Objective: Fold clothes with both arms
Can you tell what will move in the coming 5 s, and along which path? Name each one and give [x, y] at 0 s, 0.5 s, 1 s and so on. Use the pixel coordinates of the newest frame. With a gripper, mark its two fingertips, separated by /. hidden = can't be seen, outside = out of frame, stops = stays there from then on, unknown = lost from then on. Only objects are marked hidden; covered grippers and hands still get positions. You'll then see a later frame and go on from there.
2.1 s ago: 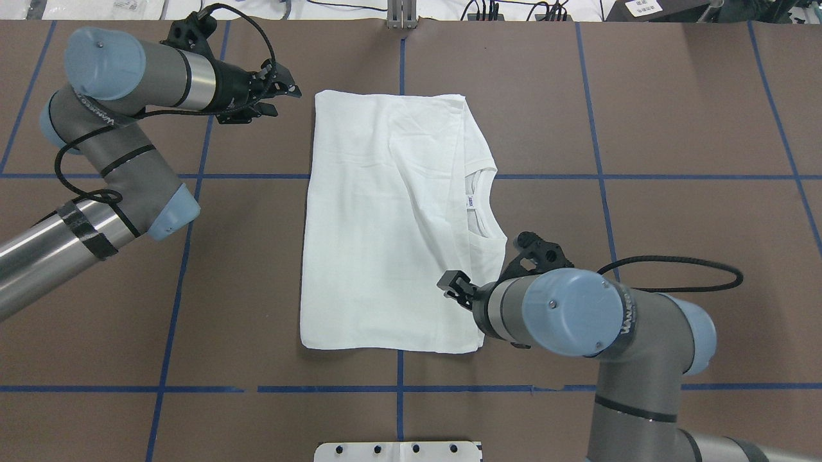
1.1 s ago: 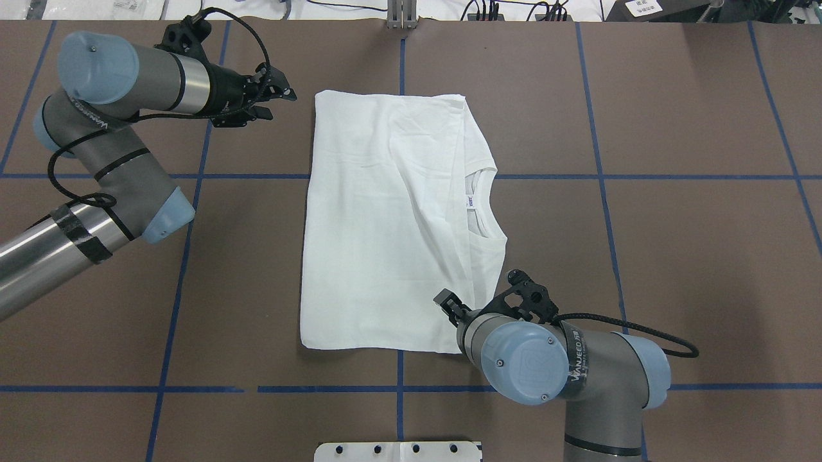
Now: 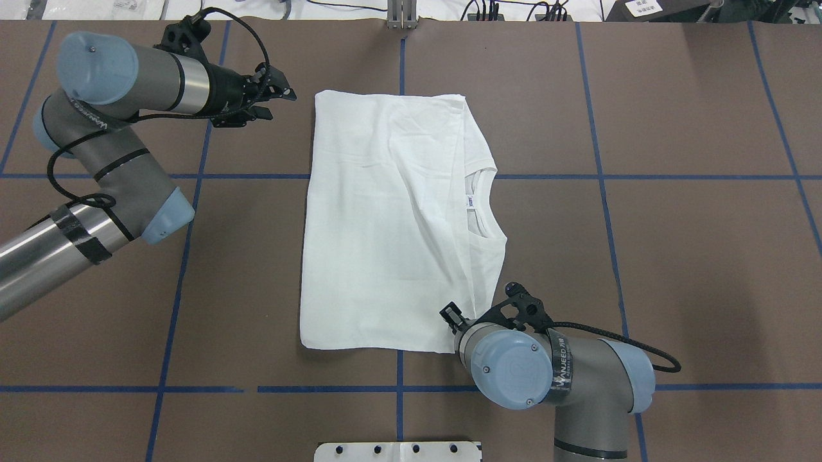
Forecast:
white T-shirt: [398, 222] [398, 222] [398, 222] [402, 226] [406, 231] [408, 234] [408, 235] [408, 235] [413, 241] [423, 260] [425, 276]
robot's left gripper: [274, 114]/[296, 96] [274, 114]/[296, 96] [274, 114]/[296, 96] [276, 146]/[297, 125] [300, 285]/[322, 263] [304, 361]/[329, 337] [313, 373]/[337, 351] [322, 367]/[335, 355] [332, 352]/[332, 352] [337, 374]/[337, 373] [341, 365]/[342, 365]
robot's right gripper: [455, 323]/[475, 346] [455, 326]/[470, 344] [461, 334]/[464, 337] [465, 333]/[468, 336] [477, 338]/[479, 341] [477, 340]/[480, 343] [477, 340]/[479, 343] [478, 340]/[480, 343] [480, 342]/[482, 344] [500, 372]/[503, 375] [505, 355]/[508, 358]

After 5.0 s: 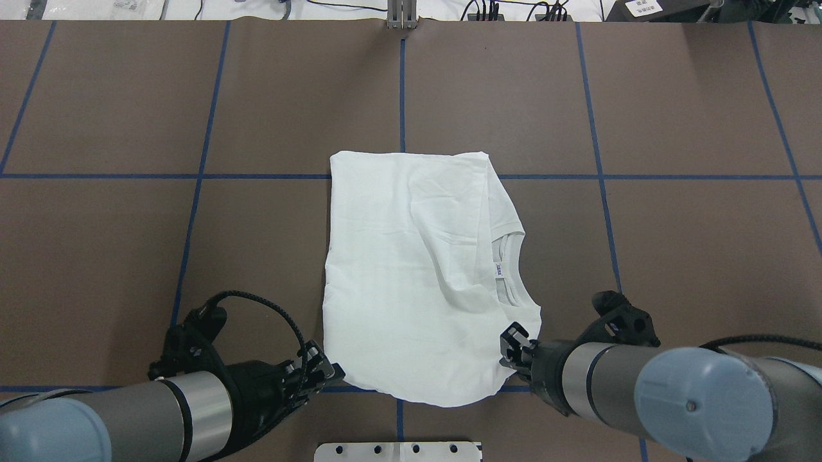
white T-shirt: [425, 278] [424, 254] [423, 233] [421, 220] [419, 208] stops
robot's left gripper: [341, 371]/[341, 370] [354, 258]/[355, 258] [349, 182]/[349, 182] [348, 149]/[348, 148] [335, 127]/[337, 125] [292, 106]/[312, 94] [209, 118]/[231, 116] [48, 84]/[70, 92] outside outside outside
robot's right gripper: [505, 360]/[508, 364] [494, 267]/[497, 270] [487, 201]/[489, 204] [480, 174]/[483, 176] [475, 139]/[488, 153] [534, 98]/[574, 122] [624, 98]/[669, 110] [754, 91]/[801, 92] outside outside outside

